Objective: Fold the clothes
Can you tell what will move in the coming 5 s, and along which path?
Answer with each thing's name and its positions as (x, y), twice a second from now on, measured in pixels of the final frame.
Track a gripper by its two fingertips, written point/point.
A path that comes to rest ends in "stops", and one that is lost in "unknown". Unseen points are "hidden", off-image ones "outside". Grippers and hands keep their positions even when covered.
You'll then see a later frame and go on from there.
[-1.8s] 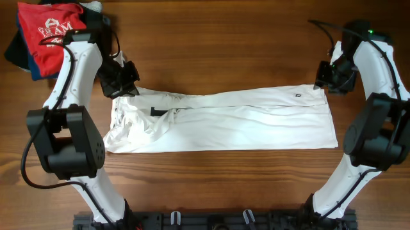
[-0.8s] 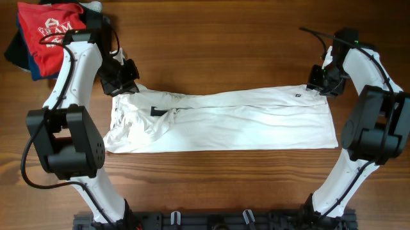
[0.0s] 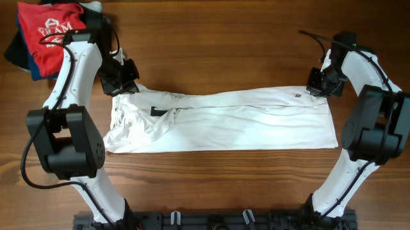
robot's left gripper: (138, 91)/(138, 91) (138, 94)/(138, 93) (137, 109)/(137, 109) (133, 120)/(135, 120) (135, 113)/(142, 110) (126, 114)/(131, 112) (112, 118)/(117, 114) (156, 104)/(166, 99) (162, 114)/(169, 111) (178, 99)/(178, 99) (173, 110)/(177, 110)
robot's right gripper: (313, 94)/(313, 94) (324, 85)/(324, 85) (331, 101)/(331, 102) (332, 112)/(334, 112) (327, 109)/(333, 111) (326, 108)/(332, 110) (322, 108)/(329, 110) stops

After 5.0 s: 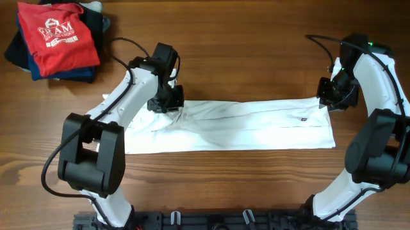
white t-shirt: (220, 125) (217, 126) (215, 126) (214, 126) (237, 118) (229, 118) (217, 121) stops
robot's left gripper: (173, 110)/(177, 110) (143, 122)/(145, 121) (127, 105)/(139, 99) (127, 104)/(139, 98) (127, 104)/(138, 98) (127, 103)/(138, 97) (127, 103)/(139, 97) (127, 103)/(139, 97) (127, 103)/(139, 97) (127, 105)/(139, 98) (126, 129)/(146, 119)
robot's right gripper: (322, 107)/(329, 109) (320, 107)/(330, 109) (319, 103)/(339, 109) (304, 115)/(322, 119) (328, 99)/(329, 99) (298, 89)/(299, 89) (255, 103)/(262, 103) (272, 95)/(283, 95) (264, 104)/(274, 104) (220, 112)/(228, 109) (264, 85)/(280, 84)

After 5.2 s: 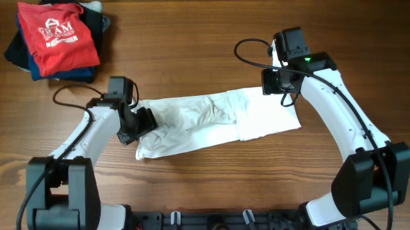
white t-shirt: (217, 121) (217, 120) (158, 109) (195, 117) (195, 114) (194, 112) (204, 111) (211, 111) (211, 111) (217, 110) (218, 111)
robot's left gripper: (137, 136)/(155, 126) (152, 129)/(153, 129) (104, 85)/(104, 85) (203, 99)/(204, 99) (213, 99)/(223, 99) (153, 71)/(163, 66) (155, 89)/(165, 85) stops
robot's right gripper: (265, 85)/(281, 84) (265, 88)/(281, 86) (284, 83)/(301, 84) (285, 83)/(302, 85) (284, 82)/(301, 84) (216, 99)/(231, 91) (235, 112)/(252, 108) (223, 100)/(237, 96) (236, 107)/(237, 107) (273, 112)/(280, 111) (241, 124)/(255, 121)

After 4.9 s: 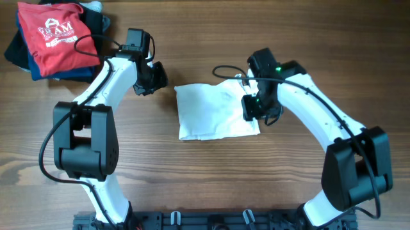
white t-shirt: (217, 110) (224, 114) (224, 114) (222, 114) (217, 116) (218, 117) (219, 118) (82, 31) (59, 36) (45, 40) (41, 39)
robot's left gripper: (157, 88)/(167, 84) (157, 88)/(167, 84) (173, 73)/(183, 71) (187, 92)/(198, 91) (178, 130)/(187, 129) (190, 85)/(210, 81) (218, 97)/(218, 96) (63, 5)/(63, 5) outside/(14, 9) (9, 24)/(39, 8) (41, 38)/(62, 25)
robot's right gripper: (246, 118)/(261, 116) (264, 139)/(266, 139) (254, 123)/(264, 124) (244, 127)/(254, 127) (242, 92)/(253, 89) (247, 86)/(263, 82) (249, 87)/(265, 84) (251, 87)/(268, 84) (252, 90)/(269, 88) stops

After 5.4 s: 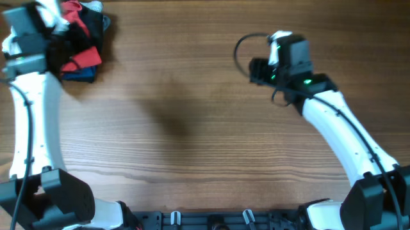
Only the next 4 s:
robot's left gripper: (74, 38)/(103, 26) (96, 82)/(131, 75) (95, 95)/(132, 92) (96, 96)/(133, 93) (96, 96)/(133, 93) (96, 96)/(133, 93) (89, 121)/(129, 119) (111, 120)/(145, 123) (112, 120)/(146, 124)
robot's right gripper: (253, 62)/(276, 62) (309, 58)/(345, 65) (302, 119)/(334, 130) (296, 114)/(330, 111) (282, 123)/(317, 114) stops

